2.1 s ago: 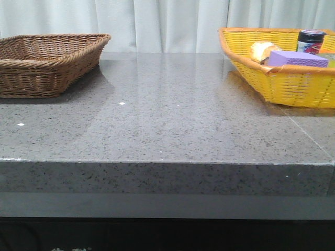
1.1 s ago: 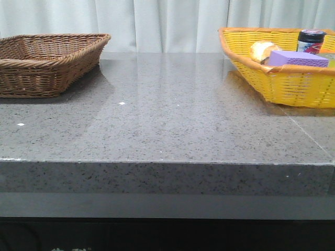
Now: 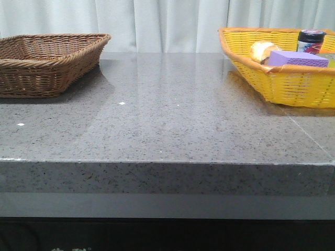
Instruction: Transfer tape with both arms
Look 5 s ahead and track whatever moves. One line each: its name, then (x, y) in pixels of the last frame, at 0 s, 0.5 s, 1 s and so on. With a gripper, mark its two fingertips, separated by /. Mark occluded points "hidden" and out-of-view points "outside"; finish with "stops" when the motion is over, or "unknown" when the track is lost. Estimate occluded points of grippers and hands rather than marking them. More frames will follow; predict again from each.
yellow tape roll: (332, 64) (332, 64) (332, 64) (332, 64) (332, 64) (332, 64) (332, 64) (331, 64) (330, 56) (330, 30) hidden

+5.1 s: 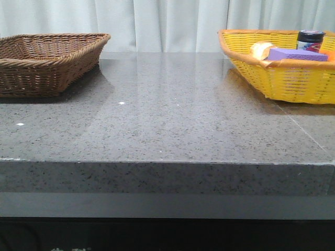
yellow tape roll: hidden (186, 1) (175, 38) (163, 74) (154, 102) (154, 102) (154, 102) (154, 102) (155, 103) (158, 104) (145, 52)
robot's left gripper: outside outside outside outside outside outside outside outside (168, 75)/(194, 84) (178, 105)/(190, 111) (176, 50)/(185, 53)
robot's right gripper: outside (188, 0)/(200, 2) (169, 90)/(179, 86) (156, 50)/(180, 45) outside outside outside stops

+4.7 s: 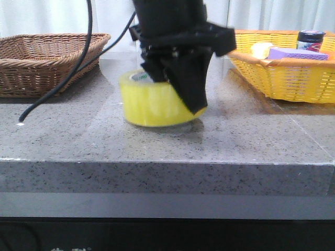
yellow tape roll: (162, 97) (135, 24) (54, 5) (31, 42) (27, 53) (29, 56) stops
robot's left gripper: (178, 98)/(188, 102) (151, 21)/(161, 22) outside (38, 37)/(47, 38) (35, 53)/(56, 55) outside outside outside stops

